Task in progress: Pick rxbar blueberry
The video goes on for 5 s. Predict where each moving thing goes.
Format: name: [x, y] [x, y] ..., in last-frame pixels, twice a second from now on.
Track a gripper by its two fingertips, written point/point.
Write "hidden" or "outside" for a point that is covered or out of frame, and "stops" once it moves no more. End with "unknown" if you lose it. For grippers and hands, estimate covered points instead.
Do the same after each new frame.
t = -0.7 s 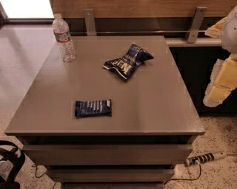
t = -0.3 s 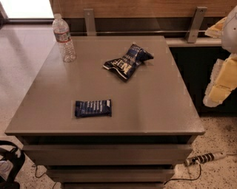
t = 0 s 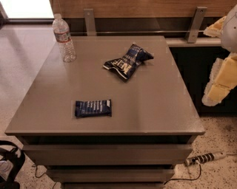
robot gripper: [206, 102]/[204, 32] [192, 101]/[191, 36] [173, 103]/[174, 42] [152, 108]/[158, 50] [134, 113]/[144, 58] [128, 115]/[137, 62] [123, 117]/[129, 66] [118, 120]/[122, 71] [116, 124]/[114, 75] [114, 124]/[114, 76] [111, 125]/[112, 79]

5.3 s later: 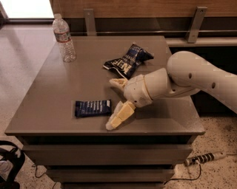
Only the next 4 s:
blue RXBAR blueberry bar: [93, 109] [93, 109] [93, 109] [93, 109] [94, 110] [96, 111] [99, 106] [102, 99] [101, 91]
robot gripper: [108, 128]/[110, 81] [107, 129]/[108, 85] [106, 128]/[105, 88] [101, 122]/[102, 94] [100, 119]/[101, 98] [101, 117]/[101, 100] [104, 113]/[105, 95] [107, 106]/[108, 88] [107, 98]/[107, 80]

